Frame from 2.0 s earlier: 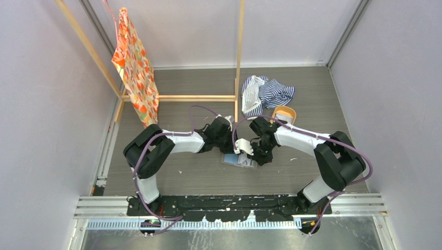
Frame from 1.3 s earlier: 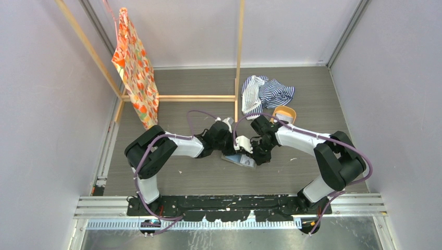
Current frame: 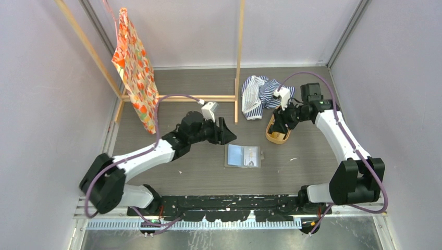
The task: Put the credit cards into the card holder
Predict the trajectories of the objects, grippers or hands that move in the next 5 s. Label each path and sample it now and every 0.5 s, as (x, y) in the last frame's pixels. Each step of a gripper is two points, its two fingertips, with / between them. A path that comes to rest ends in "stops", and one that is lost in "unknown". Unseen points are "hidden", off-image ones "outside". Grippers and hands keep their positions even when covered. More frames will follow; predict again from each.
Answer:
robot's left gripper: (227, 134)/(236, 136) (198, 115)/(216, 126) (185, 128)/(202, 142) (185, 128)/(202, 142) (185, 128)/(202, 142) (185, 128)/(202, 142) (185, 128)/(202, 142) (192, 128)/(208, 142) (247, 128)/(256, 128) (269, 125)/(275, 124) (274, 124)/(278, 123)
robot's right gripper: (272, 130)/(277, 123) (282, 125)/(287, 114) (278, 122)/(286, 109) (276, 122)/(284, 112) (276, 121)/(282, 113) (276, 121)/(281, 114) (276, 120)/(281, 113) (278, 119)/(283, 115) (275, 117)/(282, 115) stops

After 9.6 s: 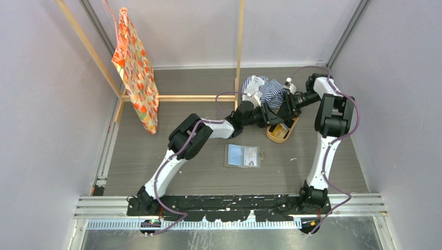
robot's right gripper: (276, 118)/(280, 120) (276, 117)/(281, 119) (277, 115)/(282, 117) (278, 114)/(284, 115) (286, 109)/(290, 111) (286, 114)/(289, 115) (285, 116)/(287, 115) (285, 116)/(286, 116) (286, 118)/(287, 117) (290, 121)/(290, 120) (291, 122)/(291, 122)

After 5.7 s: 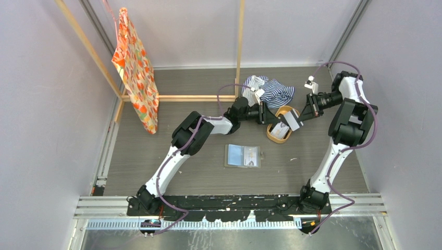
silver credit card with black stripe: (293, 120) (289, 117) (276, 121) (259, 138) (254, 147) (253, 149) (251, 151) (250, 153) stops
robot's left gripper: (279, 121)/(281, 121) (276, 116)/(280, 117) (248, 121)/(258, 129) (235, 141)/(241, 161) (236, 139)/(245, 157) (224, 141)/(234, 149) (221, 148)/(229, 150) (221, 150)/(228, 151) (222, 153)/(228, 153) (222, 157)/(226, 157) (224, 157)/(227, 157)
robot's right gripper: (298, 120)/(298, 120) (300, 113)/(300, 113) (282, 121)/(282, 121) (263, 141)/(263, 141) (261, 146)/(261, 146) (258, 148)/(258, 148) (255, 151)/(255, 151) (254, 153)/(254, 153) stops

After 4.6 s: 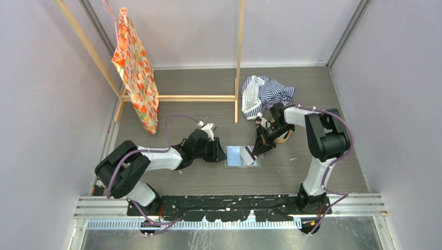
silver credit card with black stripe: (248, 155) (247, 155) (246, 154) (245, 154) (242, 153) (239, 155) (236, 156) stops
robot's right gripper: (253, 155)/(253, 155) (251, 154)/(251, 154) (250, 155)/(250, 155) (250, 154)/(250, 154) (248, 154)/(248, 154) (245, 156)/(245, 156) (241, 158)/(241, 159) (239, 157)/(239, 157) (239, 155)/(239, 155) (237, 155)/(241, 157) (242, 154)/(244, 154)

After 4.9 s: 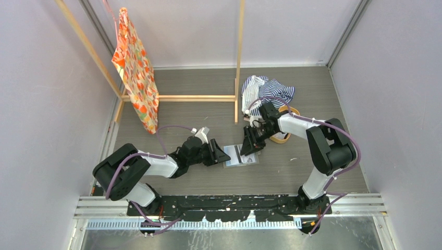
robot's left gripper: (224, 159)/(230, 157) (225, 157)/(230, 156) (224, 159)/(230, 157) (224, 158)/(230, 157) (224, 157)/(230, 156) (224, 157)/(230, 155) (225, 158)/(230, 156) (228, 157)/(232, 155) (231, 155)/(232, 154) (239, 149)/(242, 148) (240, 153)/(244, 152)
robot's right gripper: (241, 154)/(244, 155) (241, 157)/(241, 157) (240, 158)/(240, 158) (239, 157)/(239, 157) (239, 157)/(239, 157) (238, 158)/(238, 158) (238, 158)/(238, 158) (238, 158)/(238, 158) (239, 156)/(239, 156) (245, 146)/(245, 146) (247, 146)/(247, 146)

